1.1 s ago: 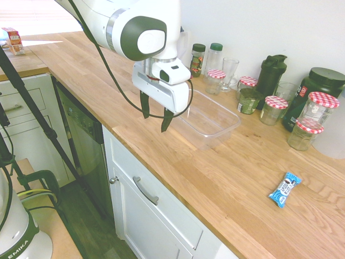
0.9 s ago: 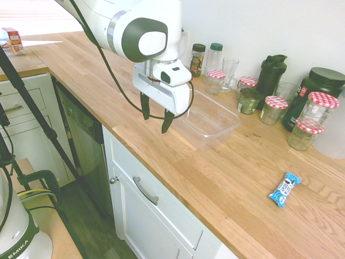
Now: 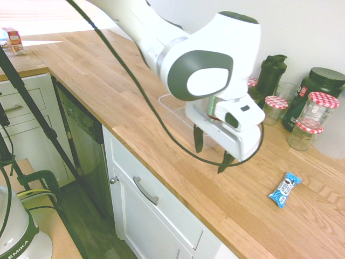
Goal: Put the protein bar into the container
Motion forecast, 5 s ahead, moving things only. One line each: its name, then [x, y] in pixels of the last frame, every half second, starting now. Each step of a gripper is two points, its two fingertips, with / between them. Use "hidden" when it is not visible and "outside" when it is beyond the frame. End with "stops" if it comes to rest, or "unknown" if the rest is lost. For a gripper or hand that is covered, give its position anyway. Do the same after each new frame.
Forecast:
blue and white protein bar: [285, 190] [285, 190] [285, 190] [285, 190] [285, 190] [283, 188] [279, 164] [252, 122] [219, 109] [213, 117] [211, 127]
gripper: [221, 171]/[201, 152] [274, 182]/[249, 163] [303, 202]/[274, 181] [302, 205]/[274, 184] [296, 198]/[273, 182] [289, 192]/[276, 184] [284, 179]/[279, 176] [250, 113]/[245, 112] [218, 108]/[215, 107] [213, 120]/[210, 119] [211, 129]/[208, 127]

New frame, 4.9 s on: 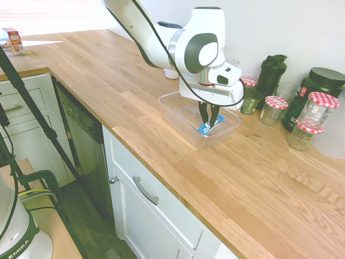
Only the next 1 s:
blue and white protein bar: [211, 125] [211, 132] [210, 131]

